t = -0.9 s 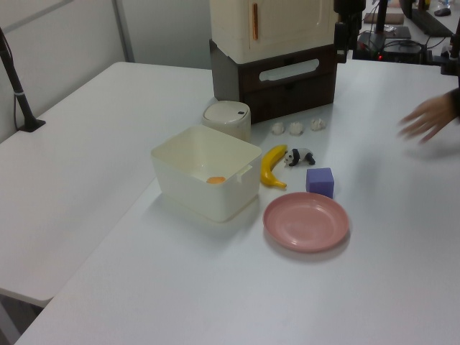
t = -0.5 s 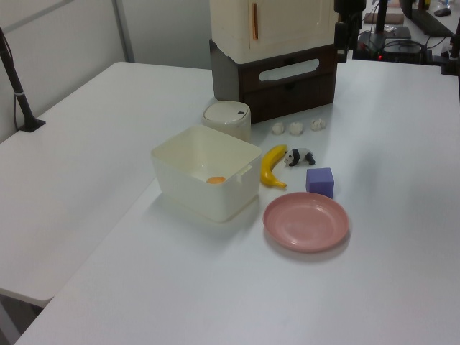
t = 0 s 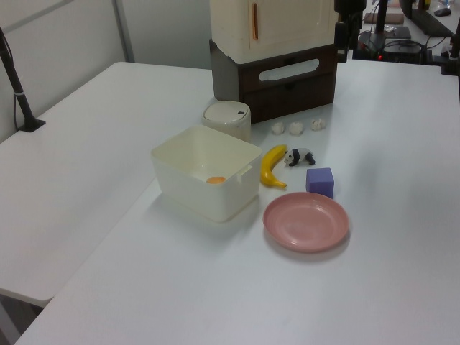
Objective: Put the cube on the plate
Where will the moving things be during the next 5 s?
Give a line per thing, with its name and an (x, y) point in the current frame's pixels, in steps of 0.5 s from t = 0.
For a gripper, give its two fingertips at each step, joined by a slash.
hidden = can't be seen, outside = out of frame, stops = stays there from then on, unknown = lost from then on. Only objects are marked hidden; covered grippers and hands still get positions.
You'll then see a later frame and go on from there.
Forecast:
purple cube: (320, 183) (320, 183) (320, 183) (320, 183) (320, 184) (316, 168) (331, 181) (346, 210) (345, 229) (344, 225) (344, 225)
pink plate: (306, 222) (306, 222) (306, 222) (306, 222) (308, 218) (341, 236) (336, 238) (341, 238) stops
gripper: (353, 50)/(342, 62) (352, 55)/(343, 70) (331, 91)/(327, 106) (322, 134)/(324, 152) (319, 175)/(322, 195) (316, 168)/(318, 180) (327, 174)/(331, 186) (344, 203)/(349, 220) (337, 199)/(340, 224) (330, 127)/(325, 146) (347, 71)/(335, 88)

